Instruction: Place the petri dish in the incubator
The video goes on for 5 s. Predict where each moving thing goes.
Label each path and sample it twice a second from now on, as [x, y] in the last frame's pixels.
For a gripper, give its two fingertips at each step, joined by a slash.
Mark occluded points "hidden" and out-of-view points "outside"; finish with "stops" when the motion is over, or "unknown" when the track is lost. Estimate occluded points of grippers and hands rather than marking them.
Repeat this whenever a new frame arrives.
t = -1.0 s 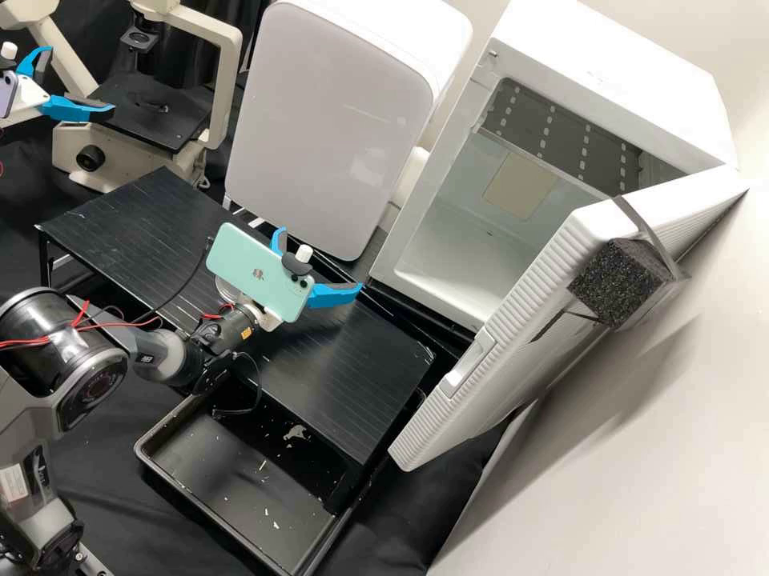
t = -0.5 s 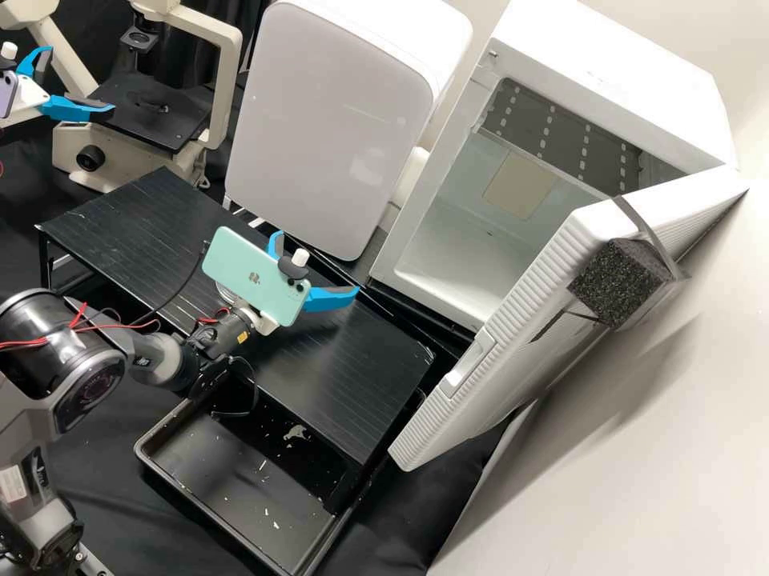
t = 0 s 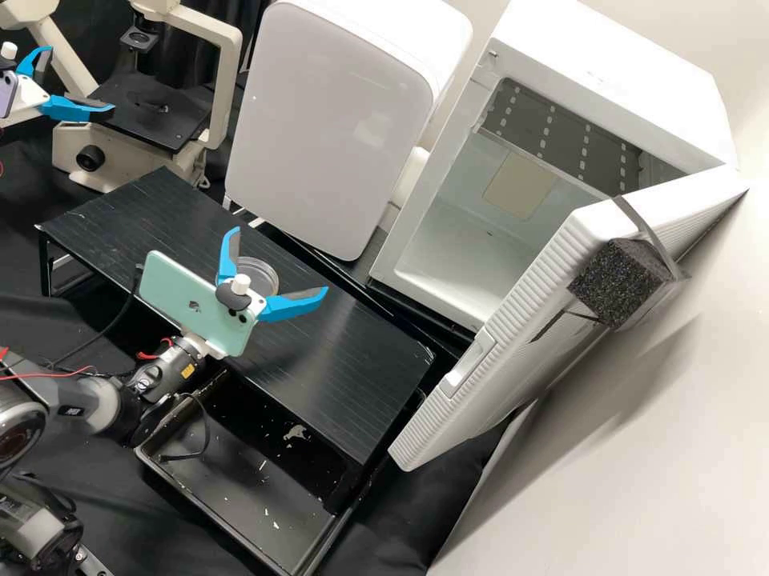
clear round petri dish: [248, 282] [248, 282] [248, 282] [248, 282] [254, 282] [254, 282] [317, 284] [381, 285] [445, 287] [460, 289] [468, 290]
right gripper: [239, 227]/[328, 288] [193, 246]/[285, 296] [208, 252]/[296, 302] [220, 254]/[294, 300] [227, 256]/[290, 292] [228, 256]/[290, 290] [295, 256]/[352, 296] [362, 256]/[415, 302] [429, 256]/[477, 307] [450, 259]/[492, 308] [458, 258]/[499, 308]

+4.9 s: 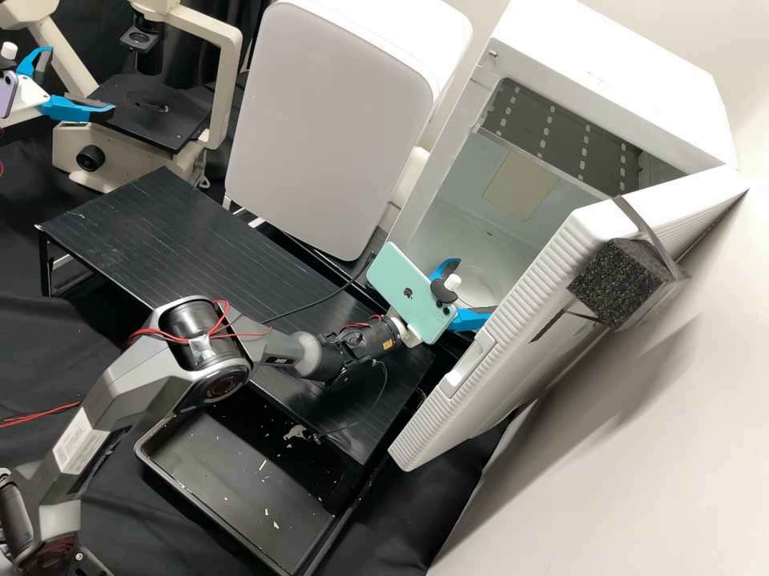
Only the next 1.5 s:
right gripper: [460, 259]/[499, 308] [452, 254]/[500, 310] [437, 251]/[494, 321] [417, 265]/[478, 340]

